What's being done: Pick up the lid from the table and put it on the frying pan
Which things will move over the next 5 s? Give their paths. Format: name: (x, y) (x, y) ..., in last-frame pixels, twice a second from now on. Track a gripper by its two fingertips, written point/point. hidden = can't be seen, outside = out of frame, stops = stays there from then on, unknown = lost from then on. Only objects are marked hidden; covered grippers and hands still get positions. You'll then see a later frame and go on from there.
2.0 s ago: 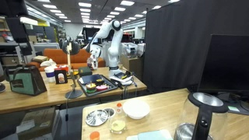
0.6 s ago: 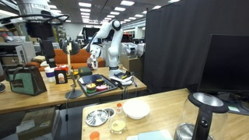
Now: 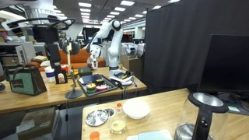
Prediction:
gripper: (60, 71)/(56, 68) (74, 84)/(69, 80) (79, 90)/(73, 85) (79, 89)/(73, 85) (88, 93)/(82, 88) (95, 105)/(91, 97) (97, 109)/(92, 101) (98, 114)/(91, 106) (98, 118)/(92, 110) (99, 116)/(94, 108) (98, 118)/(94, 110)

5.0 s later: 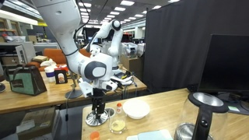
round silver metal lid: (97, 117) (96, 116) (95, 115) (95, 111) (97, 102) (108, 104) (115, 110) (115, 110) hidden hidden hidden
gripper: (98, 118)/(94, 110) (97, 116)/(94, 112) (95, 113)/(94, 113) (95, 112)/(95, 111) (95, 101)/(95, 101) (110, 97)/(110, 96) (113, 108)/(113, 107) (113, 108)/(113, 107) (118, 119)/(118, 119) outside outside

